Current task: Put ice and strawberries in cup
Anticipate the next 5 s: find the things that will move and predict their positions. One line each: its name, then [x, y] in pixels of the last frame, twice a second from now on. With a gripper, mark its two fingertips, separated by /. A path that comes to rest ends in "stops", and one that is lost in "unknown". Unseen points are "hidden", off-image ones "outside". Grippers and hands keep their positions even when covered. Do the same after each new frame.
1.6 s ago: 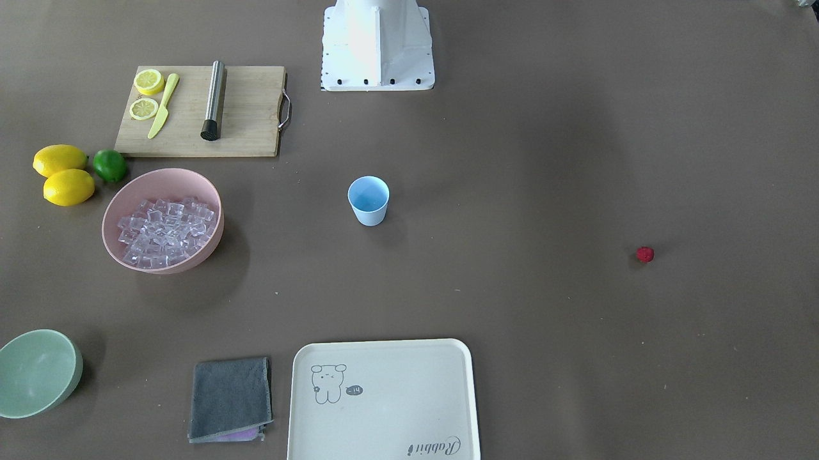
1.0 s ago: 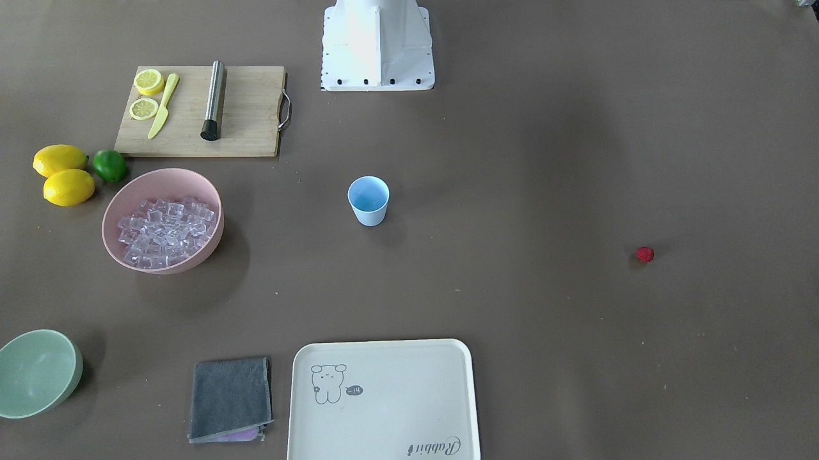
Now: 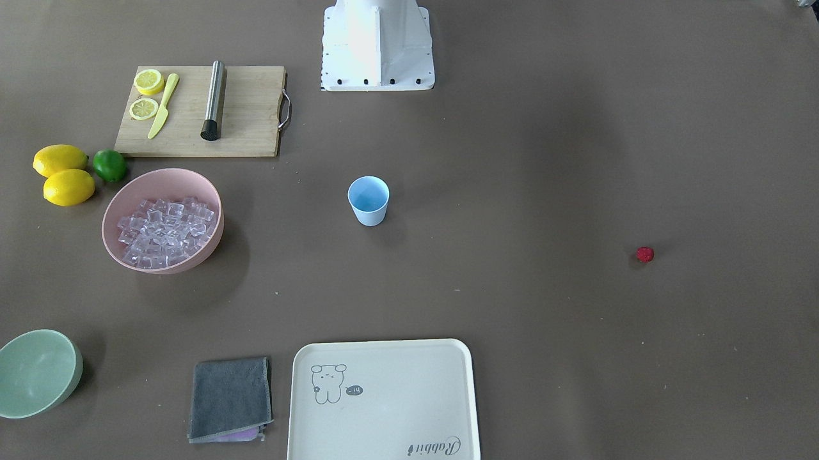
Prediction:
robot's right gripper: outside outside outside outside outside outside [74, 174]/[20, 190] [149, 182]/[104, 196] [165, 185]/[127, 196] [167, 197]/[133, 207] [170, 203]/[137, 211]

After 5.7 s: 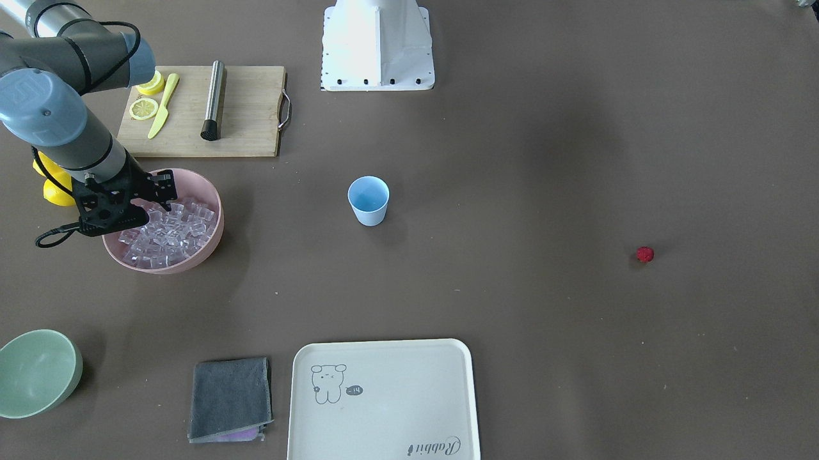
clear ice cube: [160, 207] [160, 208] [159, 209] [177, 207] [241, 196] [306, 186] [342, 175] [355, 182] [362, 194] [367, 203] [367, 203]
robot's right gripper: [169, 207]/[138, 213] [171, 208]/[142, 214] [163, 210]/[151, 213] [160, 209]/[148, 212] [202, 202]/[190, 205] [304, 180]/[293, 183] [353, 164]/[342, 165] [368, 172]/[357, 173] [378, 185]/[361, 186] [359, 185]/[327, 187] [269, 189]/[238, 188]

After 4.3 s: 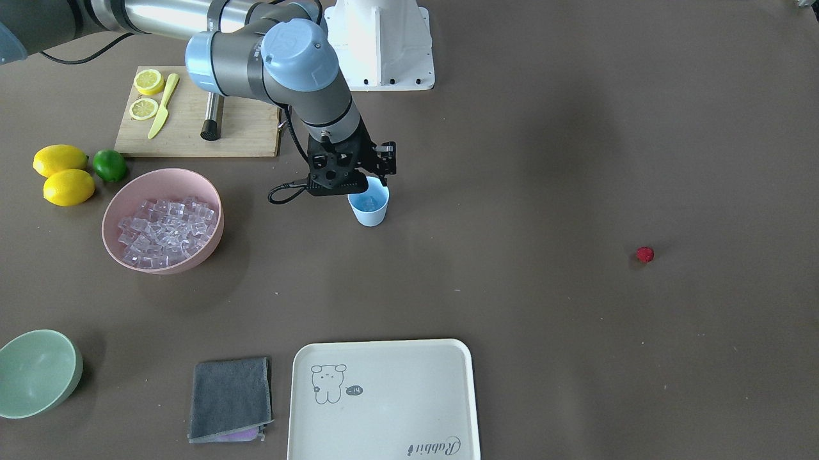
clear ice cube: [188, 203] [188, 203] [188, 203] [188, 203] [188, 203] [188, 203] [188, 203] [195, 200] [210, 193] [225, 186] [274, 171]
robot's right gripper: [378, 183]/[345, 186] [296, 189]/[265, 189] [219, 189]/[188, 185] [190, 199]/[159, 194] [187, 206]/[156, 200] [194, 205]/[163, 200] [194, 205]/[167, 201] [193, 207]/[167, 202] [186, 206]/[174, 204] [213, 189]/[201, 188] [317, 163]/[304, 162]

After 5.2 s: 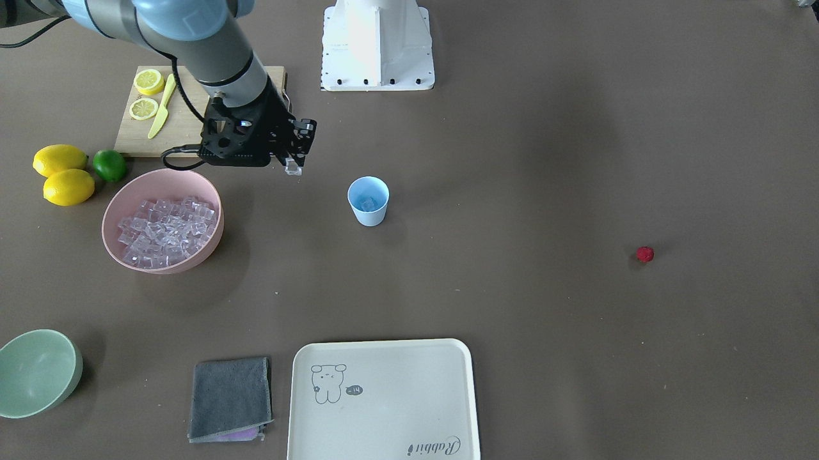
clear ice cube: [293, 166] [324, 182] [355, 198] [369, 206] stops
robot's right gripper: [341, 165]/[329, 165] [373, 179]/[361, 179] [383, 180]/[356, 178] [360, 175]/[313, 172] [265, 180]/[215, 178] [218, 179]/[167, 177] [185, 203]/[138, 202] [183, 214]/[135, 217] [175, 212]/[128, 213] [164, 205]/[121, 202] [180, 195]/[143, 190]

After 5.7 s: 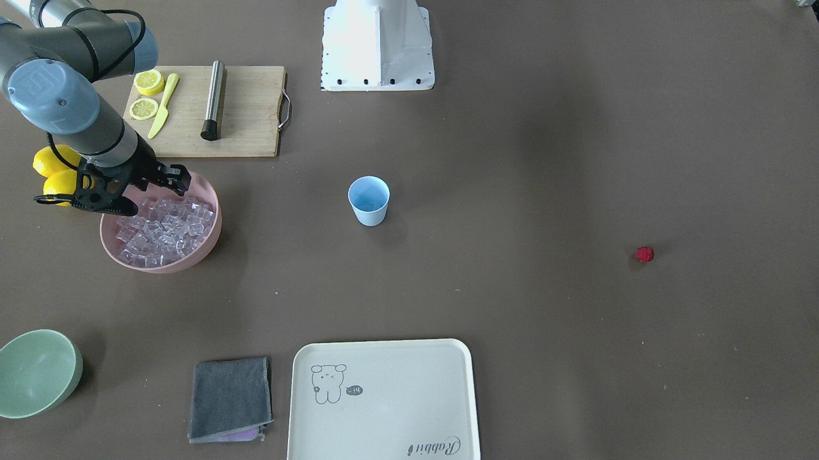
clear ice cube: [173, 210] [172, 210] [171, 210] [170, 210] [169, 210] [169, 209] [169, 208] [190, 202] [215, 197] [275, 198] [336, 199]
robot's right gripper: [182, 191]/[148, 187] [185, 193]/[152, 189] [185, 199]/[155, 195] [178, 206]/[149, 201] [177, 207]/[150, 202] [174, 206]/[160, 204] [176, 205]/[162, 202] [179, 192]/[165, 190] [257, 186]/[242, 185] [353, 171]/[338, 171] [372, 182]/[358, 182]

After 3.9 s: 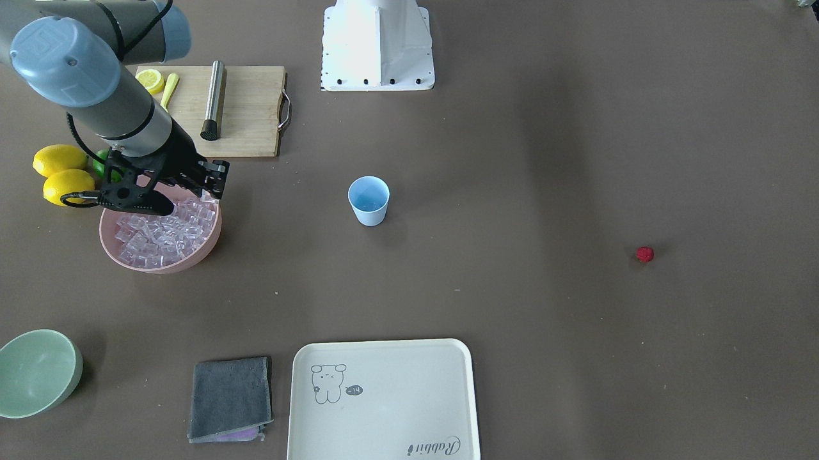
clear ice cube: [207, 197] [268, 198] [329, 199] [372, 199] stops
red strawberry: [644, 254] [644, 254] [644, 254] [644, 254] [644, 254] [644, 254] [644, 254] [644, 254] [643, 254] [638, 247] [537, 208]
robot's left gripper: outside outside outside outside outside/[797, 137] [752, 217]/[707, 217] [683, 250]/[643, 252] [661, 255]/[625, 257] [650, 257]/[633, 258] [639, 251]/[625, 252] [560, 216]/[547, 219]
robot's right gripper: [243, 190]/[228, 189] [345, 170]/[331, 170] [371, 182]/[357, 182] [381, 180]/[355, 180] [338, 193]/[300, 194] [221, 218]/[182, 222] [136, 226]/[96, 232] [118, 227]/[78, 233] [116, 228]/[76, 234] [117, 229]/[76, 234] [98, 237]/[57, 244]

